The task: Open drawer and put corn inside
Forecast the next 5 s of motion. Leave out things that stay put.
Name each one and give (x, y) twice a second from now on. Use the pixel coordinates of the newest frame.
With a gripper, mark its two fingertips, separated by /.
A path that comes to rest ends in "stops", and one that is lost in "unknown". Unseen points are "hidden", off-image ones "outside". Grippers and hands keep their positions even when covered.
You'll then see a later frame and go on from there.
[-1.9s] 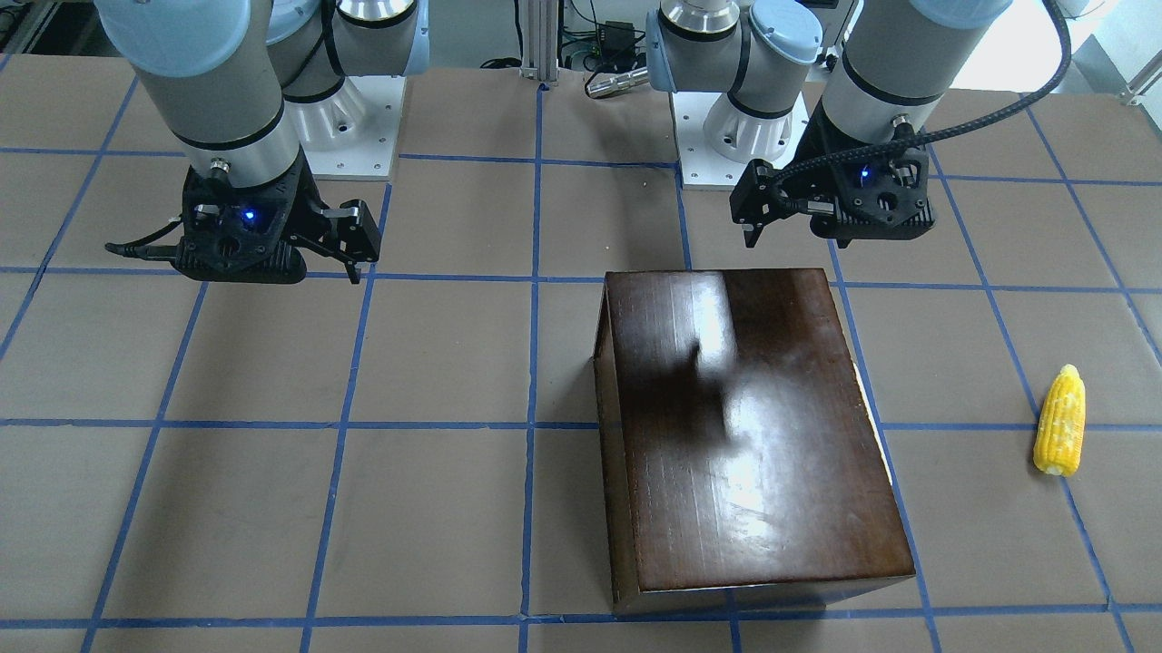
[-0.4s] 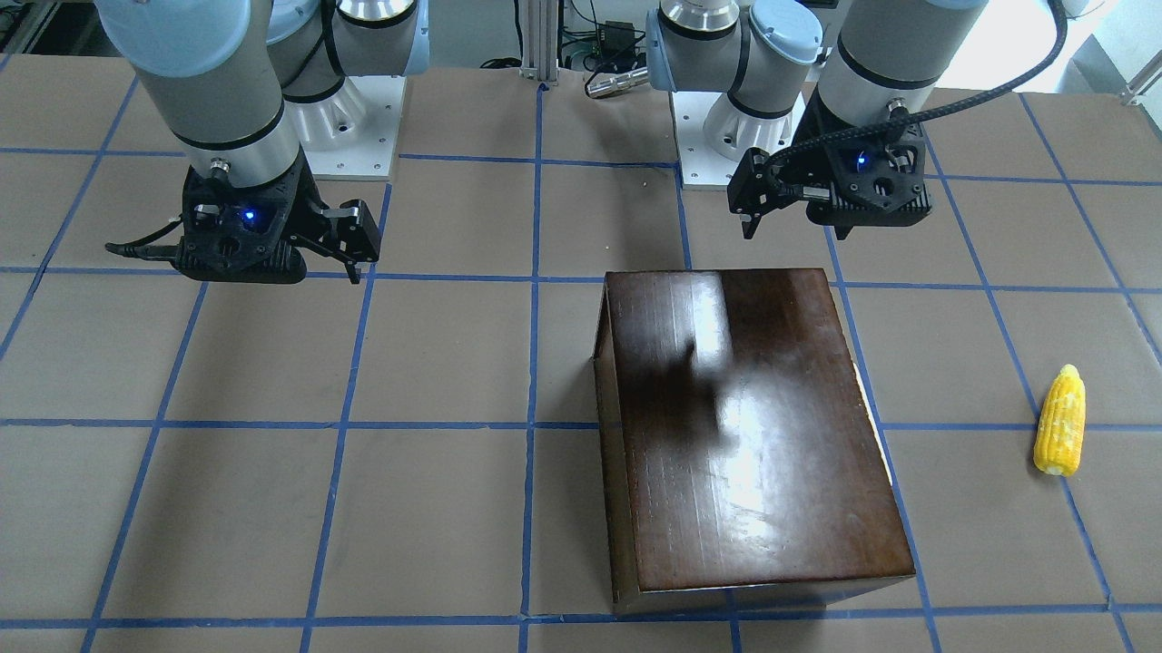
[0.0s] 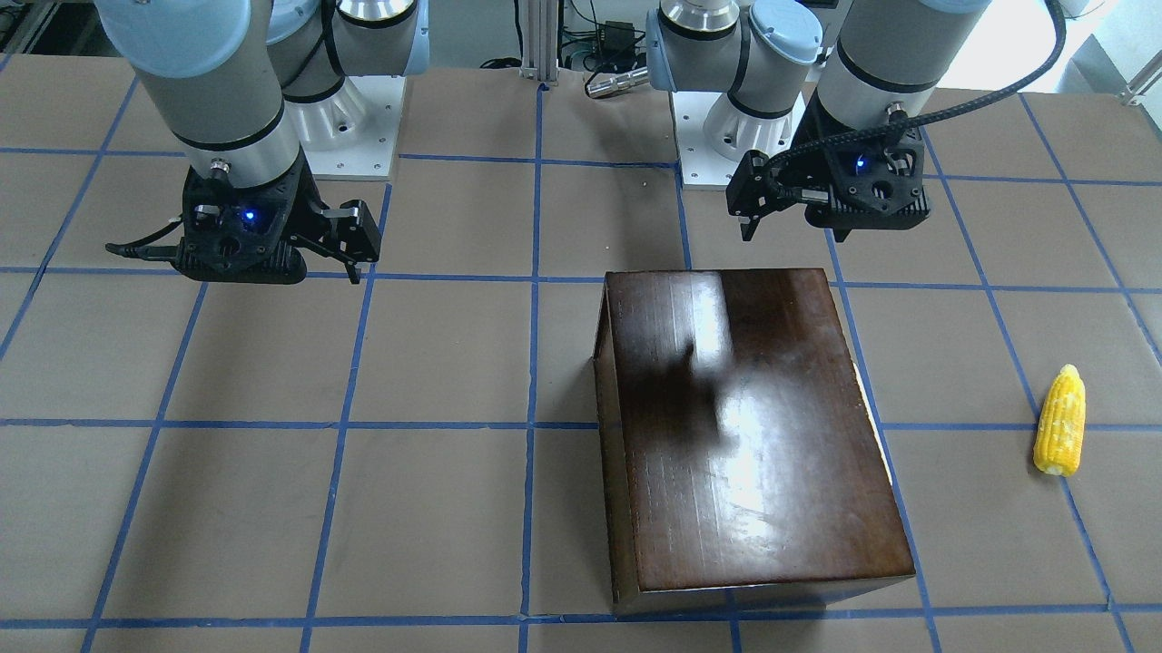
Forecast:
robot's left gripper: (830, 237)/(747, 236) (839, 238)/(755, 237) (893, 259)/(808, 264) (973, 311)/(892, 313) (983, 360)/(915, 354) (951, 400)/(891, 393) (932, 417)/(877, 409) (919, 424)/(866, 416) (912, 426)/(859, 418) (906, 430)/(854, 422) (902, 433)/(850, 425)

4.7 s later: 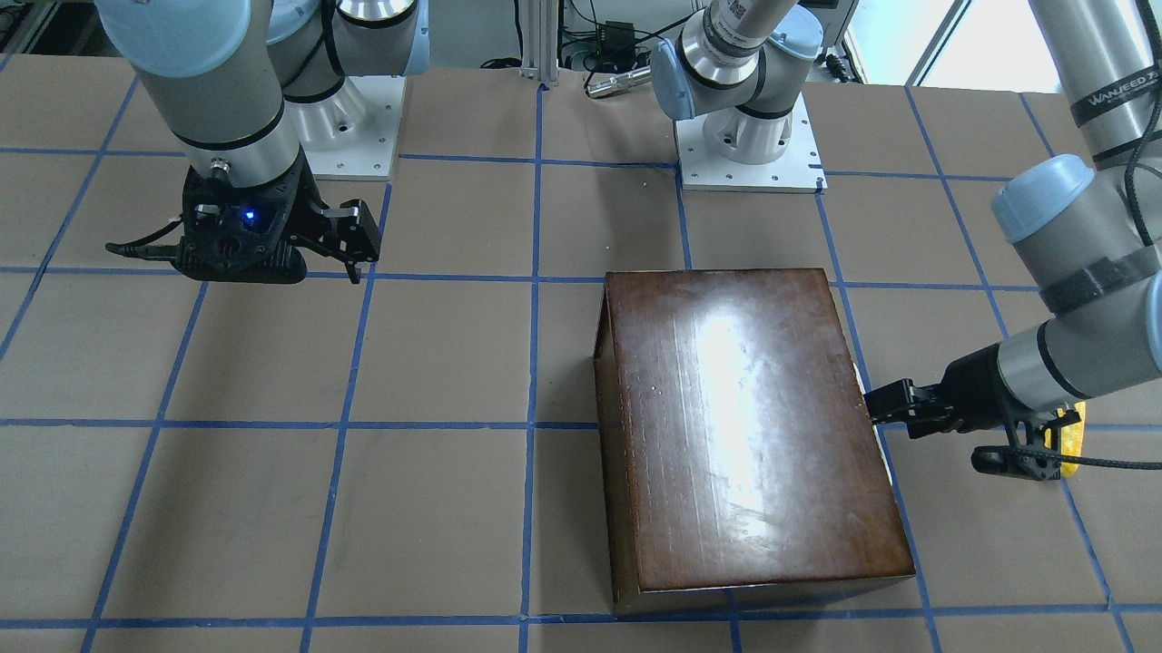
wooden drawer: hidden hidden (777, 424) (795, 424) (812, 424) (832, 424) (852, 424) (861, 424) stops
robot's left gripper: (904, 431)/(852, 423) (905, 434)/(853, 425) (910, 437)/(858, 426) (930, 437)/(878, 426) (951, 435)/(899, 425) (969, 431)/(918, 422) (995, 430)/(943, 420) (1009, 428)/(956, 417) (1044, 412)/(984, 402) (1121, 386)/(1056, 372) (1133, 393)/(1069, 366)

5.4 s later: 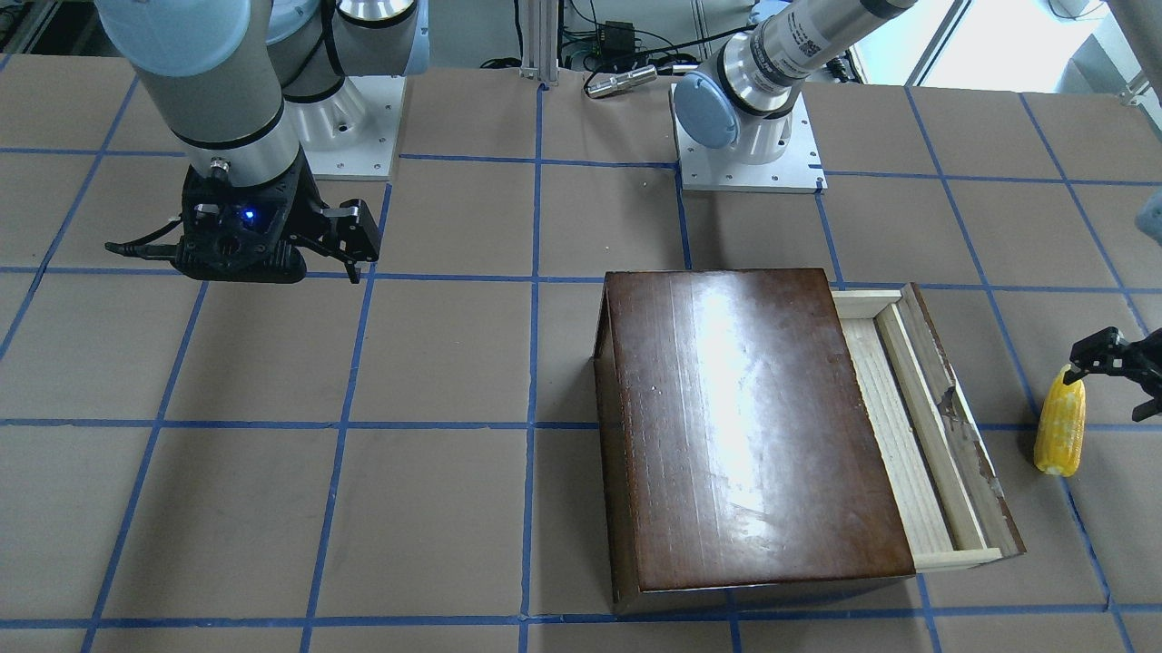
yellow corn cob: (1060, 421) (1060, 421) (1077, 420) (1096, 420) (1107, 418) (1057, 411) (1008, 404) (964, 411) (924, 426) (909, 437) (898, 444)
robot's left gripper: (1129, 416)/(1066, 382) (1102, 432)/(1046, 400) (1083, 436)/(1041, 411) (1087, 436)/(1060, 420) (1127, 420)/(1095, 407) (1131, 388)/(1109, 383) (1037, 400)/(1015, 398) (949, 410)/(929, 410) (921, 432)/(903, 432) (911, 452)/(893, 452) (948, 437)/(884, 437)

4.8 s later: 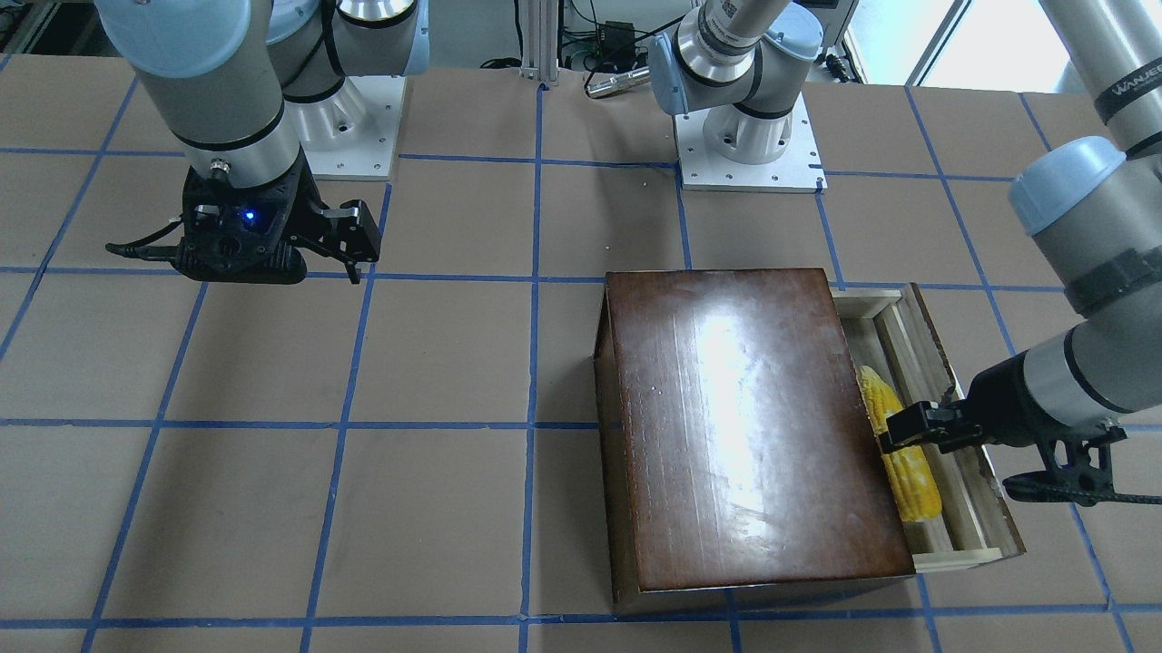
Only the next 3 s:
robot's left gripper: (933, 444)/(884, 445) (976, 412)/(905, 412) (978, 350)/(898, 349) (877, 303)/(786, 299) (819, 279)/(733, 272) (817, 255)/(733, 249) (821, 253)/(737, 246)

